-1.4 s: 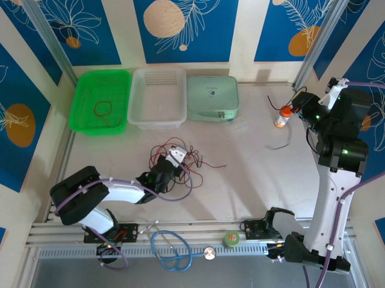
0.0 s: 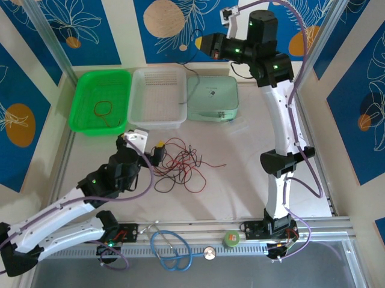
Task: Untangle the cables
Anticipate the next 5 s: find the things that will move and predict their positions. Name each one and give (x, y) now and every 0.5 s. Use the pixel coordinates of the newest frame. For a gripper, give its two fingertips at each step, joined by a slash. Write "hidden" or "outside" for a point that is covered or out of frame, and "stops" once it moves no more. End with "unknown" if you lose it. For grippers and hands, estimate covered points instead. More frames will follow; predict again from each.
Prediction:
black cable: (190, 67) (179, 79) (168, 90) (161, 92) (159, 77) (157, 73) (160, 89) (164, 107) stops
robot's left gripper: (133, 134)/(159, 141) (124, 141)/(150, 146) (124, 143)/(150, 148) (123, 145)/(149, 150) (121, 146)/(147, 150) (121, 147)/(146, 151) (121, 147)/(147, 151) (126, 148)/(150, 153) (127, 145)/(151, 150) (150, 153)/(165, 157) (167, 156)/(180, 164)
robot's right gripper: (197, 42)/(197, 42) (167, 55)/(167, 55) (169, 72)/(169, 72) (157, 55)/(157, 55) (162, 27)/(162, 27) (160, 43)/(160, 43) (162, 75)/(162, 75) (165, 96)/(175, 96) (160, 87)/(171, 86) (192, 100)/(203, 99) (219, 141)/(228, 142)

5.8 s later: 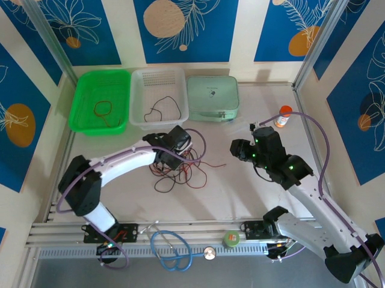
red cable: (191, 169) (188, 148) (190, 124) (175, 87) (130, 77) (101, 96) (110, 112) (111, 115) (111, 115) (111, 115) hidden
robot's left gripper: (174, 158)/(174, 158) (173, 127)/(173, 127) (168, 104)/(168, 104) (153, 70)/(154, 70) (103, 49)/(104, 49) (79, 64)/(79, 64) (95, 102)/(95, 102) (104, 106)/(115, 102) (97, 93)/(117, 87) (104, 112)/(125, 107) (110, 118)/(131, 114)
robot's right gripper: (234, 144)/(243, 146) (211, 158)/(218, 159) (202, 164)/(213, 164) (200, 166)/(212, 166) (201, 165)/(212, 166) (206, 167)/(217, 168) (208, 168)/(219, 170) (200, 166)/(212, 167) (188, 164)/(199, 165) (192, 151)/(200, 154) (192, 152)/(192, 153)

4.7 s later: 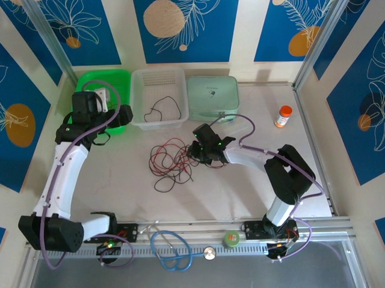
red cable: (175, 160) (174, 152) (175, 132) (177, 119) (179, 117) (180, 115) (178, 108) (153, 81) (113, 74) (102, 101) (108, 108)
black cable: (171, 176) (173, 171) (180, 163) (182, 169) (180, 175) stops
black cable: (183, 161) (184, 157) (185, 150) stops
red cable: (195, 161) (193, 157) (191, 148) (191, 143) stops
black cable: (187, 157) (188, 153) (192, 146) (198, 141) stops
red cable: (167, 154) (163, 151) (163, 149) stops
black cable: (165, 161) (165, 158) (167, 154) stops
robot's left gripper: (108, 116)/(128, 111) (116, 120)/(137, 118) (128, 126)/(147, 127) (152, 127)/(168, 134) (163, 126)/(177, 138) (168, 122)/(181, 138) (171, 113)/(171, 114) (135, 84)/(135, 85) (98, 76)/(98, 76) (92, 98)/(92, 98) (94, 106)/(109, 101)
robot's right gripper: (190, 154)/(194, 156) (188, 141)/(188, 141) (183, 110)/(183, 110) (180, 111)/(180, 111) (186, 104)/(186, 104) (187, 112)/(187, 111) (192, 118)/(193, 117) (191, 139)/(203, 136) (198, 152)/(211, 149) (200, 156)/(213, 154) (187, 171)/(200, 169)

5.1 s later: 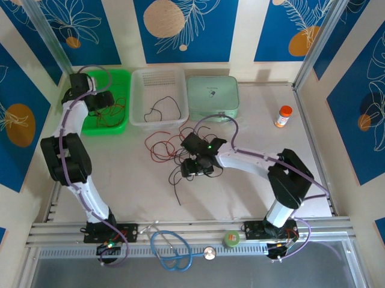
black cable: (180, 175) (179, 171) (171, 147) (165, 115) (165, 101) (165, 105) (166, 109) stops
robot's left gripper: (94, 105)/(110, 100) (84, 82)/(105, 77) (93, 113)/(111, 106) (105, 123)/(123, 118) (120, 133)/(138, 130) (136, 142)/(152, 142) (154, 140)/(167, 142) (178, 137)/(188, 141) (190, 133)/(200, 135) (197, 129)/(200, 130) (196, 131)/(201, 132)
robot's right gripper: (187, 173)/(200, 171) (192, 170)/(192, 170) (184, 146)/(184, 146) (181, 108)/(181, 108) (174, 87)/(174, 87) (171, 99)/(175, 99) (179, 105)/(185, 104) (210, 121)/(217, 121) (233, 136)/(240, 137) (241, 141)/(248, 142) (245, 143)/(252, 145)

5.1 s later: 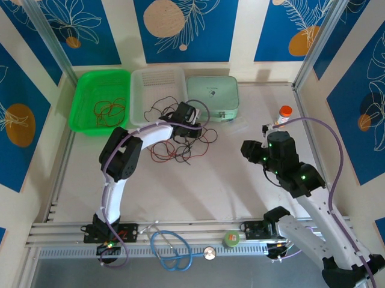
black cable: (186, 146) (185, 143) (176, 133) (162, 132) (156, 109) (156, 108) (154, 107) stops
red cable: (192, 144) (193, 144) (196, 151) (194, 148) (194, 148) (194, 148) (194, 148) (193, 147) (193, 146) (189, 134) (187, 126)
black cable: (202, 139) (202, 139) (202, 142) (201, 145) (201, 146) (201, 146) (201, 146) (201, 147) (200, 148) (199, 147) (197, 149)
robot's left gripper: (198, 132)/(200, 132) (199, 128)/(199, 128) (190, 121)/(191, 121) (179, 110)/(179, 110) (163, 87)/(164, 87) (165, 80)/(165, 80) (161, 96)/(161, 96) (150, 99)/(152, 99) (143, 90)/(157, 92) (137, 79)/(154, 82) (160, 110)/(170, 120)
robot's right gripper: (246, 144)/(252, 145) (248, 145)/(255, 147) (237, 149)/(243, 151) (210, 158)/(217, 160) (206, 161)/(214, 165) (197, 160)/(206, 163) (189, 146)/(198, 148) (189, 143)/(194, 144) (189, 141)/(189, 141) (187, 126)/(188, 126) (191, 120)/(191, 120)

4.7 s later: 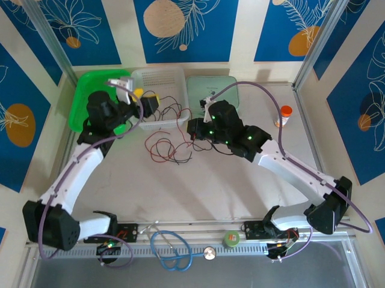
red cable: (187, 128) (188, 125) (186, 126) (184, 128) (183, 128) (184, 128) (185, 127) (182, 122) (179, 118) (180, 110) (176, 108)
black cable: (199, 146) (196, 151) (195, 154) (194, 158) (194, 159) (194, 158) (194, 156) (189, 154) (185, 151) (183, 147) (183, 146)
robot's left gripper: (143, 90)/(158, 95) (172, 118)/(180, 132) (184, 123)/(193, 138) (182, 121)/(187, 125) (181, 121)/(183, 124) (170, 125)/(180, 135) (185, 124)/(190, 130) (185, 118)/(185, 118) (179, 114)/(179, 114) (175, 105)/(175, 105) (173, 104)/(173, 105)
robot's right gripper: (189, 125)/(190, 125) (192, 119)/(192, 119) (187, 121)/(187, 121) (186, 122)/(186, 122) (187, 122)/(187, 122) (189, 121)/(189, 121) (189, 121)/(189, 121) (195, 126)/(195, 126) (203, 137)/(216, 139) (200, 149)/(213, 153) (193, 148)/(201, 152)

